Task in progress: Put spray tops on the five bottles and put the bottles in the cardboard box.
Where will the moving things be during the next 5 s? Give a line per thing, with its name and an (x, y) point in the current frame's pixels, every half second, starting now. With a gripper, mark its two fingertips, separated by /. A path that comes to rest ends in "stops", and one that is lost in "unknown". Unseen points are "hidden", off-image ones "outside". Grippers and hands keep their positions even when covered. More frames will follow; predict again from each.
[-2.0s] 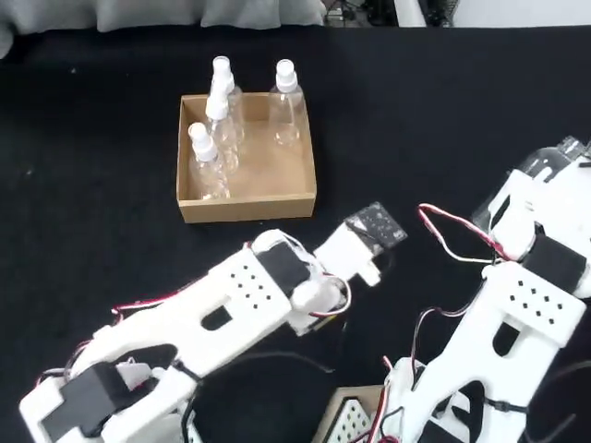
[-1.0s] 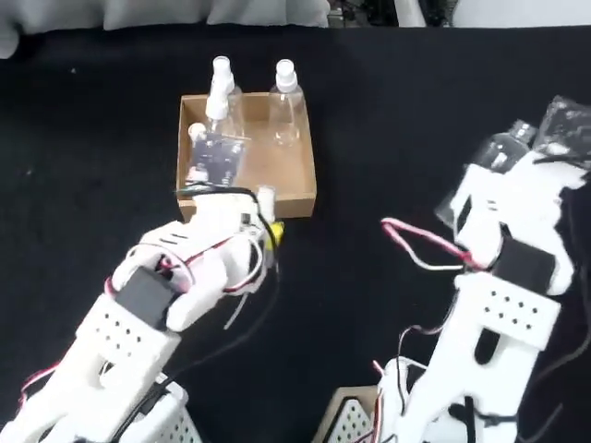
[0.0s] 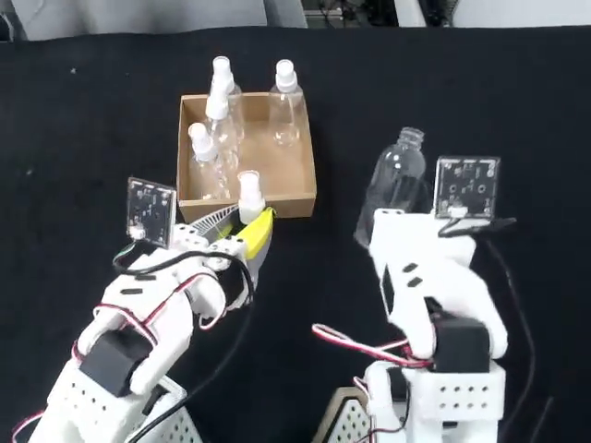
clear plastic bottle: (391, 190) (367, 197) (343, 204) (326, 210) (321, 210) (287, 229) (263, 239) (250, 243) stops
white spray top with tube: (251, 214) (229, 205) (207, 197) (203, 192) (152, 179) (139, 174) (106, 170) (93, 170) (99, 172) (136, 175) (162, 180)
left gripper: (242, 205)/(272, 208) (221, 197)/(249, 195) (199, 188)/(225, 183) (195, 186)/(223, 179) (145, 175)/(163, 162) (127, 171)/(148, 154) (95, 165)/(108, 149) (83, 164)/(93, 149) (88, 166)/(98, 151) (123, 170)/(141, 155) (151, 176)/(172, 162)
right gripper: (371, 186)/(420, 181) (346, 197)/(395, 185) (321, 207)/(369, 189) (304, 215)/(350, 193) (299, 217)/(345, 193) (267, 238)/(307, 208) (243, 251)/(278, 214) (231, 257)/(263, 216) stops

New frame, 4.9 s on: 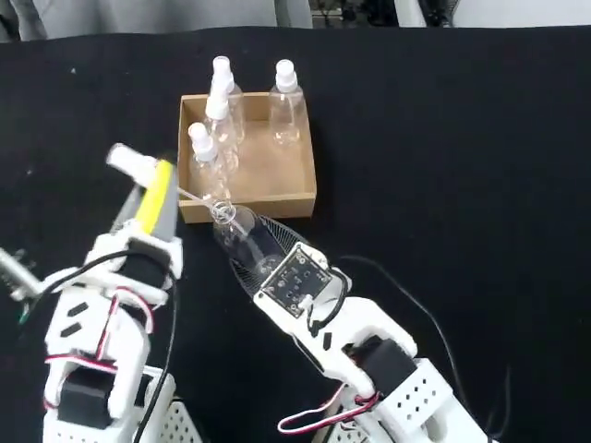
clear plastic bottle: (248, 244) (248, 244) (248, 244) (248, 244) (247, 243) (250, 237) (258, 236) (254, 243) stops
white spray top with tube: (157, 178) (181, 186) (201, 194) (210, 201) (214, 202) (217, 194) (235, 196) (234, 204) (239, 211) (245, 217) (249, 219)
left gripper: (147, 174)/(167, 161) (168, 180)/(194, 167) (192, 186)/(221, 179) (179, 183)/(217, 172) (167, 181)/(211, 165) (106, 177)/(145, 148) (96, 174)/(128, 141) (173, 177)/(218, 166) (189, 183)/(236, 177) (203, 189)/(252, 188) (210, 195)/(258, 194)
right gripper: (230, 258)/(260, 216) (230, 258)/(260, 216) (230, 258)/(260, 216) (230, 259)/(260, 217) (228, 257)/(259, 215) (228, 247)/(268, 209) (236, 247)/(274, 211) (234, 255)/(268, 215) (235, 258)/(269, 219) (236, 261)/(270, 222) (236, 263)/(270, 224)

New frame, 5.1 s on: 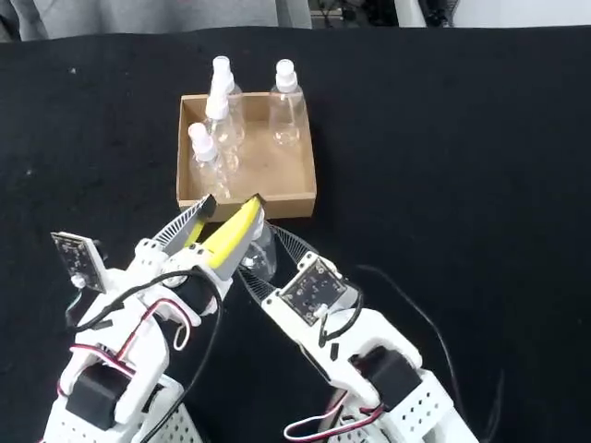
clear plastic bottle: (254, 246) (252, 246) (250, 246) (251, 244) (250, 246) (249, 248) (249, 249) (248, 250) (252, 243) (256, 234) (264, 220)
white spray top with tube: (250, 220) (243, 221) (242, 221) (267, 238) (272, 248) (271, 253) (270, 254) (270, 255) (275, 251) (283, 245) (297, 238)
left gripper: (211, 196)/(260, 196) (177, 187)/(223, 175) (152, 186)/(199, 167) (202, 201)/(251, 203) (206, 202)/(255, 207) (184, 203)/(232, 202) (142, 207)/(188, 196) (101, 211)/(144, 189) (98, 225)/(139, 201) (104, 242)/(144, 217) (104, 242)/(144, 217)
right gripper: (236, 264)/(271, 224) (235, 262)/(270, 223) (233, 259)/(270, 221) (238, 265)/(270, 221) (238, 266)/(270, 222) (237, 265)/(270, 223) (237, 266)/(270, 226) (237, 267)/(270, 228) (240, 261)/(276, 223) (243, 252)/(282, 215) (251, 238)/(292, 200)

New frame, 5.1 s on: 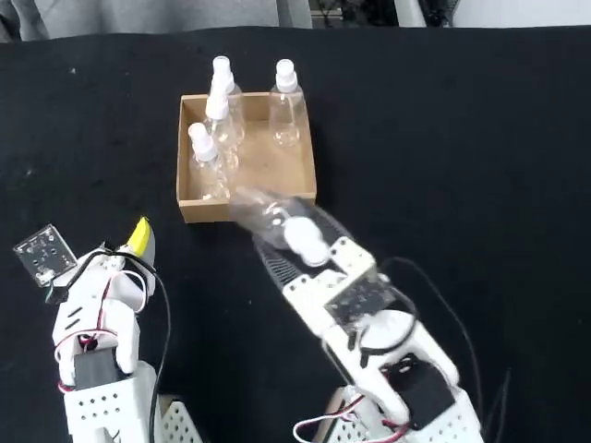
clear plastic bottle: (266, 217) (291, 179) (283, 164) (281, 160) stops
white spray top with tube: (300, 236) (318, 191) (305, 157) (298, 145) (293, 139) (287, 132) (279, 131) stops
right gripper: (253, 235)/(295, 197) (273, 197)/(319, 161) (266, 179)/(308, 153) (264, 173)/(304, 151) (263, 171)/(303, 150) (262, 168)/(301, 150) (261, 172)/(301, 152) (260, 173)/(300, 152) (260, 173)/(300, 152) (261, 173)/(302, 152) (263, 173)/(305, 152)

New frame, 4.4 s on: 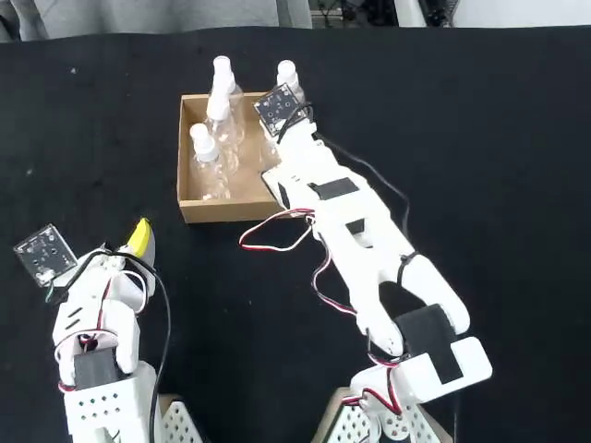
left gripper: (104, 242)/(144, 217) (104, 242)/(144, 217) (104, 242)/(144, 217) (104, 242)/(144, 217) (104, 242)/(144, 217) (104, 242)/(144, 217) (106, 241)/(142, 220) (113, 239)/(135, 227) (116, 237)/(131, 231) stops
right gripper: (260, 173)/(301, 152) (262, 173)/(305, 152) (264, 174)/(308, 151) (269, 179)/(312, 154) (271, 181)/(314, 157) (277, 186)/(319, 162) (288, 191)/(328, 167) (308, 196)/(350, 174) (325, 207)/(367, 188) (345, 212)/(384, 197) (356, 212)/(381, 203)

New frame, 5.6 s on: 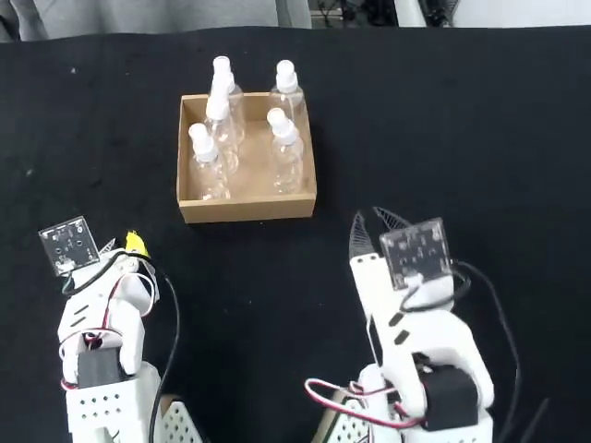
right gripper: (358, 210)/(374, 207) (365, 221)/(379, 216) (364, 230)/(378, 226) (360, 243)/(373, 239) (353, 263)/(367, 259) (354, 274)/(368, 271) (356, 286)/(369, 282) (357, 297)/(370, 293) (359, 297)/(372, 293) stops

